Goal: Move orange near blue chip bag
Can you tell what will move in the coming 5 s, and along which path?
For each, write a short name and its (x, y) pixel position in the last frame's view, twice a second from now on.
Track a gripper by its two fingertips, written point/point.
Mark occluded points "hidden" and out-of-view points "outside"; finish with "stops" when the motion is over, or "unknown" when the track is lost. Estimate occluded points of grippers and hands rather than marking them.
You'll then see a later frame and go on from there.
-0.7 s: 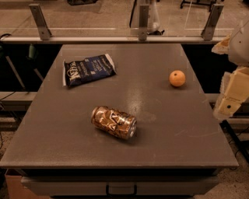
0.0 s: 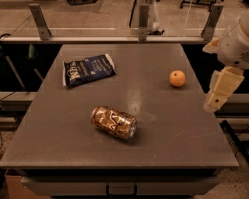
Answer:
orange fruit: (177, 79) (177, 79) (177, 79) (177, 79) (177, 78) (177, 76) (180, 68) (180, 62) (171, 62) (147, 63) (132, 64)
robot gripper: (208, 109)/(203, 50) (199, 105)/(198, 53) (190, 100)/(193, 56) (181, 97)/(187, 61) (177, 96)/(181, 72) (177, 87)/(180, 72) (181, 79)/(183, 65) (181, 73)/(183, 58) (172, 73)/(175, 59) (149, 75)/(152, 60) (133, 76)/(136, 60)

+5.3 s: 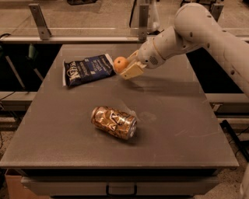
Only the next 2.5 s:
orange fruit: (121, 65) (118, 68) (112, 72) (105, 76) (105, 76) (113, 76)
robot gripper: (123, 76)/(126, 61) (119, 79)/(122, 64) (118, 84)/(121, 66) (118, 92)/(121, 67) (119, 95)/(126, 63) (135, 86)/(142, 53)

